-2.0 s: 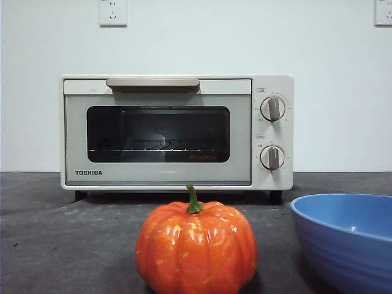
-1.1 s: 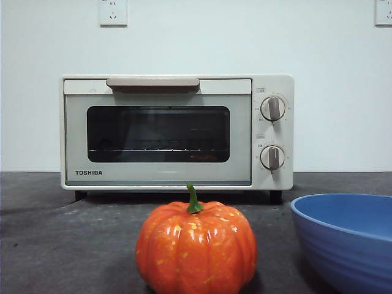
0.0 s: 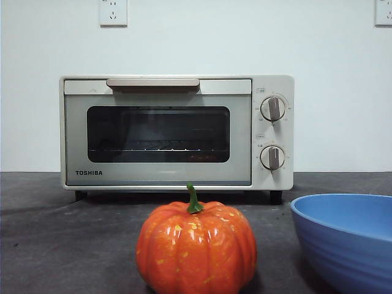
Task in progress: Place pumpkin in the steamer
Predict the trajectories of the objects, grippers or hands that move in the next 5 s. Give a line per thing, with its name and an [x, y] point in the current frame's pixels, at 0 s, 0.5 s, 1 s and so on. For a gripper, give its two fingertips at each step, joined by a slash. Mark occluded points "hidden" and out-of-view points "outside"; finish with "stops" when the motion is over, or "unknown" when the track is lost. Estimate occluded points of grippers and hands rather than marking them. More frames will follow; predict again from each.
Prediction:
orange pumpkin: [196, 246] [196, 246] [196, 246] [196, 246] [196, 246] [196, 246] [198, 225] [203, 179] [331, 83] [371, 191] [383, 228]
right gripper: outside outside outside [285, 0]/[307, 36] [220, 51]/[263, 89] [172, 173]/[225, 171] [166, 217]/[220, 194] [176, 202]/[221, 181] [320, 102]/[343, 95] [365, 233]/[378, 208] [373, 265]/[389, 238]

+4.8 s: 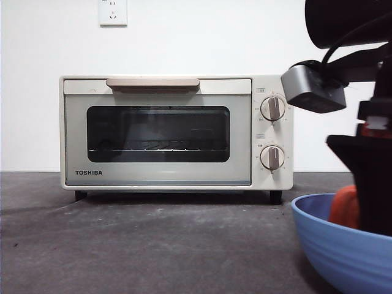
orange pumpkin: [382, 224] [385, 233] stops
cream oven door with window: [158, 132] [158, 132] [158, 132] [158, 132] [158, 132] [158, 132] [156, 132] [151, 143] [144, 165] [142, 192] [142, 202]
left gripper: outside outside outside [88, 6]/[91, 5] [153, 63]/[156, 61] [158, 80]/[162, 78] [148, 82]/[153, 79] [125, 115]/[130, 111] [109, 153]/[114, 149] [96, 143]/[103, 139] outside
right gripper: [377, 270]/[387, 240] [370, 257]/[391, 233] [380, 92]/[391, 89] outside outside outside outside outside outside outside outside

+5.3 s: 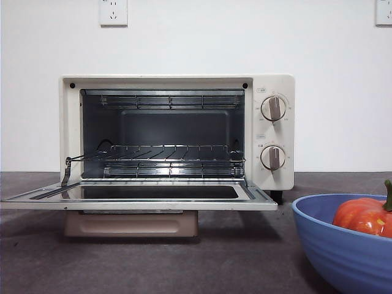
blue bowl: [377, 245] [377, 245] [377, 245] [377, 245] [378, 245] [380, 244] [374, 217] [300, 133] [223, 138] [182, 121] [190, 122]
right gripper: outside outside outside outside [391, 269]/[391, 244] [391, 282]/[391, 268] [375, 229]/[376, 219] [290, 124]/[294, 119] [207, 136]/[211, 132] [163, 124]/[167, 121] [169, 122]/[173, 119]

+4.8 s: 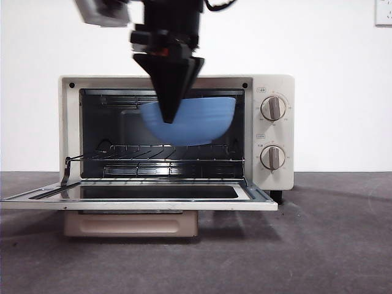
blue bowl: [188, 121] [192, 123] [190, 133] [191, 136] [191, 136] [191, 136] [191, 136] [191, 136] [191, 136] [192, 133] [194, 127]
cream oven door with window: [142, 202] [142, 202] [142, 202] [142, 202] [142, 202] [142, 202] [142, 202] [142, 202] [142, 202] [141, 192] [148, 151]
left gripper: outside outside outside outside outside [29, 36]/[35, 32] [19, 93]/[24, 89] outside outside [11, 218]/[17, 214] [40, 169]/[44, 166]
right gripper: [168, 123]/[172, 119] [171, 122]/[175, 119] [168, 130]/[179, 126] [161, 122]/[181, 117] [179, 44]/[205, 53] outside [383, 7]/[387, 5] [377, 9]/[381, 10] [367, 6]/[372, 10] [364, 3]/[368, 7] [364, 3]/[368, 7]

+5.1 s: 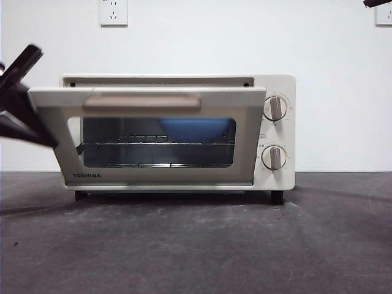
left gripper: [53, 146]/[56, 143] [77, 92]/[80, 90] outside outside outside outside outside outside outside outside outside

